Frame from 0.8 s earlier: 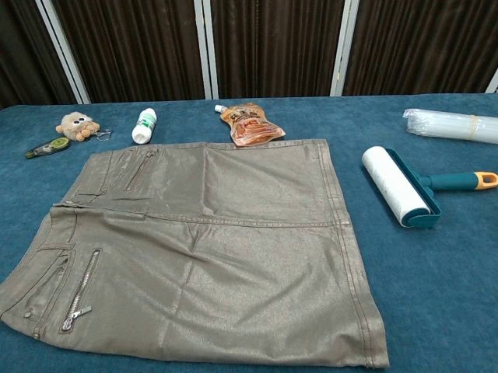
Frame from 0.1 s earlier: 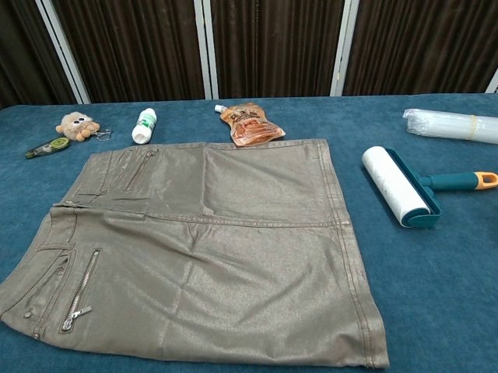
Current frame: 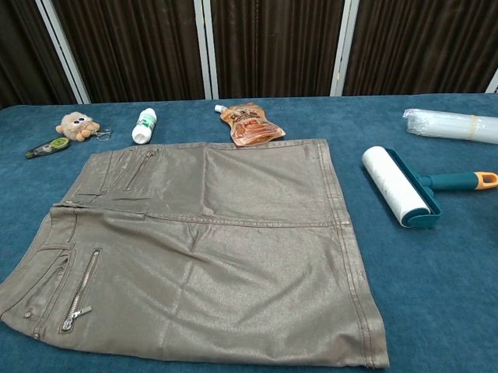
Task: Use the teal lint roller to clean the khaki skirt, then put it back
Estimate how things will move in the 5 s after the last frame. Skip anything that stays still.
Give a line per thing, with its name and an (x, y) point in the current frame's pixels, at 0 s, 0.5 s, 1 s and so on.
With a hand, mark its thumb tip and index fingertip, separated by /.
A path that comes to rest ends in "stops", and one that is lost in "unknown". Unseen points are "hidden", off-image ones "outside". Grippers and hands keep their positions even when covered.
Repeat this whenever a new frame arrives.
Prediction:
teal lint roller: (415, 186) (415, 186) (414, 185) (411, 180) (388, 157) (298, 182) (235, 229) (269, 224) (325, 198) (269, 236) (244, 255)
five-fingered robot hand: outside (472, 186)/(430, 142) (456, 187)/(424, 159) (441, 183)/(418, 168) (419, 155)/(402, 148) (334, 165)/(313, 158) (272, 202)/(250, 195) (302, 199)/(281, 192) (354, 176)/(334, 170) (299, 208)/(278, 201) (276, 225)/(255, 217)

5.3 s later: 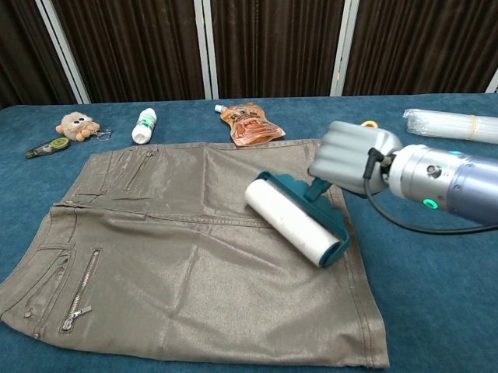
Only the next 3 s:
teal lint roller: (307, 206) (298, 220) (215, 286) (276, 249) (375, 195) (406, 187) (411, 190)
five-fingered robot hand: (337, 181)/(318, 173) (328, 196)/(307, 189) (247, 256)/(227, 245) (310, 226)/(290, 216) (411, 181)/(391, 172) (458, 141)/(435, 130) (487, 88)/(459, 77)

